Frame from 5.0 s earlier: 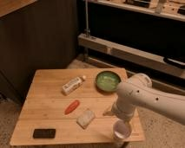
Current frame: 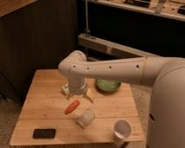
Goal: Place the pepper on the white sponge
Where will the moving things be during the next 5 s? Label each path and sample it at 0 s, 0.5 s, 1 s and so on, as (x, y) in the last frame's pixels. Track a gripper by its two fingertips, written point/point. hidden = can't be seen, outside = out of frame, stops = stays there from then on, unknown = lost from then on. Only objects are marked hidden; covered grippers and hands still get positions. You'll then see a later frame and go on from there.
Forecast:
robot's right gripper: (90, 102)/(69, 100) (88, 101)/(66, 100) (87, 101)/(67, 100) (86, 103)/(65, 102) (85, 103)/(65, 102) (83, 104)/(64, 104) (82, 105)/(63, 104) (81, 105)/(62, 105) (80, 105)/(61, 105) (80, 105)/(61, 105) (82, 106)/(64, 103)

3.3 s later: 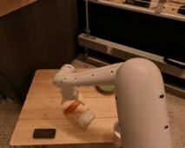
red pepper: (72, 107) (72, 107) (72, 107) (72, 108) (72, 108) (73, 108) (74, 109) (74, 109) (75, 109) stops
robot's right gripper: (82, 105)/(62, 105) (80, 105)/(61, 105) (80, 105)/(61, 105) (81, 105)/(62, 104) (82, 106)/(64, 103) (82, 107)/(64, 103) (82, 107)/(65, 103) (80, 107)/(67, 104) (77, 107)/(66, 105) (75, 106)/(68, 105) (74, 106)/(71, 105)

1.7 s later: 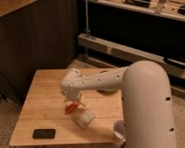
red pepper: (72, 108) (73, 108) (73, 108) (74, 109) (74, 109) (75, 109) (76, 110) (76, 110) (77, 111) (77, 111) (79, 111)
robot's right gripper: (82, 106)/(64, 103) (82, 106)/(64, 103) (82, 107)/(64, 103) (81, 108)/(64, 103) (79, 108)/(66, 104) (76, 106)/(68, 105) (73, 105)/(69, 104) (75, 106)/(71, 105) (76, 106)/(73, 105) (77, 107)/(73, 106) (79, 107)/(75, 106)

